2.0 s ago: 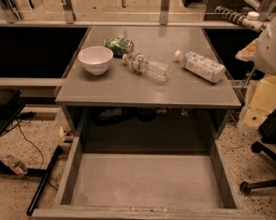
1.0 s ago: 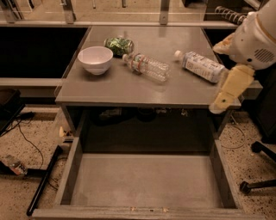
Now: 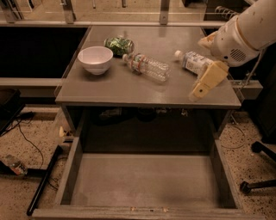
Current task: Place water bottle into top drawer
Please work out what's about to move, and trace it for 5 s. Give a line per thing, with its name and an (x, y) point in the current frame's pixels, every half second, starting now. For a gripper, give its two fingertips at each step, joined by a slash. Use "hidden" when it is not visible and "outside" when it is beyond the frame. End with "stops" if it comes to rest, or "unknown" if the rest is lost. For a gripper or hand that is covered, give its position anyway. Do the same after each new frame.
clear water bottle with red-striped label: (147, 67) (147, 67) (147, 67) (147, 67) (147, 67) (147, 67) (147, 67) (145, 67) (144, 67) (146, 65) (155, 61)
robot gripper: (193, 98)/(199, 43) (175, 93)/(184, 42) (163, 89)/(175, 43) (156, 86)/(169, 45) (150, 85)/(165, 50) (147, 85)/(162, 55) (147, 80)/(157, 61) (148, 77)/(156, 62) (149, 76)/(155, 62) (151, 76)/(157, 61) (161, 74)/(168, 56)

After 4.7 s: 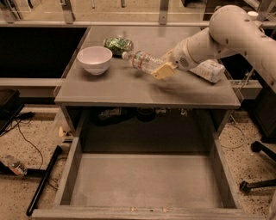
clear water bottle with red-striped label: (148, 64) (159, 59) (174, 65) (190, 77) (200, 93) (193, 107) (182, 121) (166, 138) (153, 149) (150, 144) (152, 145)
robot gripper: (153, 75)/(160, 60) (165, 73)/(172, 55) (182, 81)/(189, 59) (198, 94)/(206, 71) (208, 111)/(216, 87) (204, 126)/(210, 101) (192, 139)/(199, 115) (176, 156)/(182, 132) (163, 167)/(167, 144) (157, 160)/(163, 140) (158, 160)/(164, 141)

